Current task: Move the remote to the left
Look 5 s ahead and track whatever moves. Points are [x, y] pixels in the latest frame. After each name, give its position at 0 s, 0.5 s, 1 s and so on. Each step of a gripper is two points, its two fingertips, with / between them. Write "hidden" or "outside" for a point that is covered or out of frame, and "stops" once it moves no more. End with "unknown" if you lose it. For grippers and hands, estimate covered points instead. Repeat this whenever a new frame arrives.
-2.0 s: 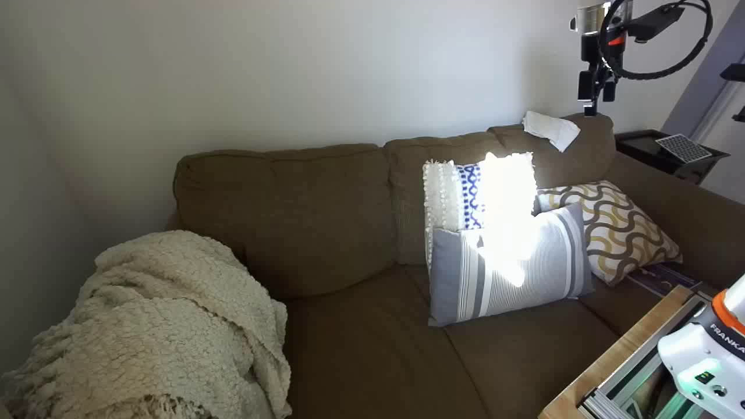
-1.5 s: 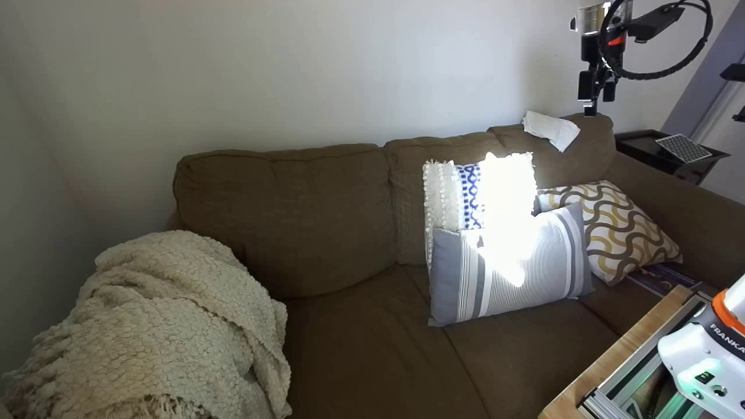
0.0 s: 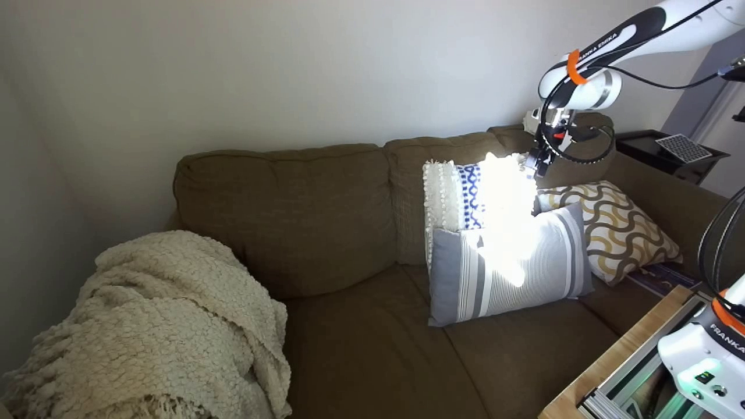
gripper: [540, 177]/[529, 182] [536, 189]/[526, 193] [532, 201]/[521, 204] [529, 217]/[517, 219] [524, 223]/[512, 225] [522, 226]/[509, 228] [523, 227]/[510, 229] [523, 228]/[509, 230] [521, 231]/[511, 233] [520, 231]/[512, 232] [523, 216]/[516, 217]

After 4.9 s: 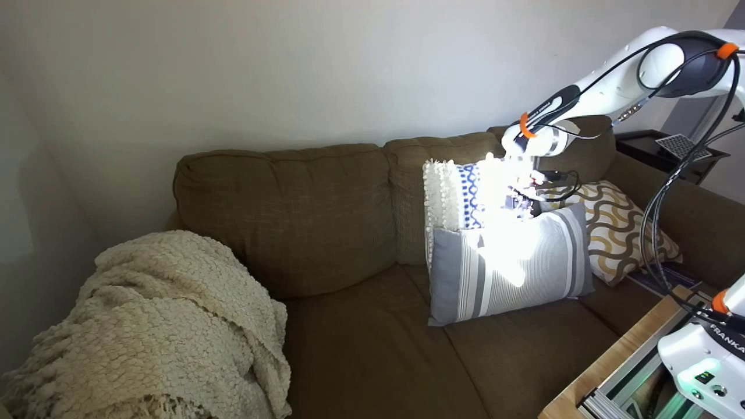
black remote control: hidden [509, 221] [510, 201] [512, 184] [502, 184] [484, 210] [467, 237] [450, 263] [439, 283] [428, 300] [398, 315]
gripper: [522, 221]/[514, 223] [524, 200]/[517, 202] [527, 179]/[518, 181] [530, 162]/[520, 165] [515, 167]/[506, 168] [500, 190]/[492, 190] [482, 212]/[475, 212] [457, 233]/[450, 235] [443, 253]/[437, 257] [436, 270]/[432, 276] [434, 269]/[426, 281]

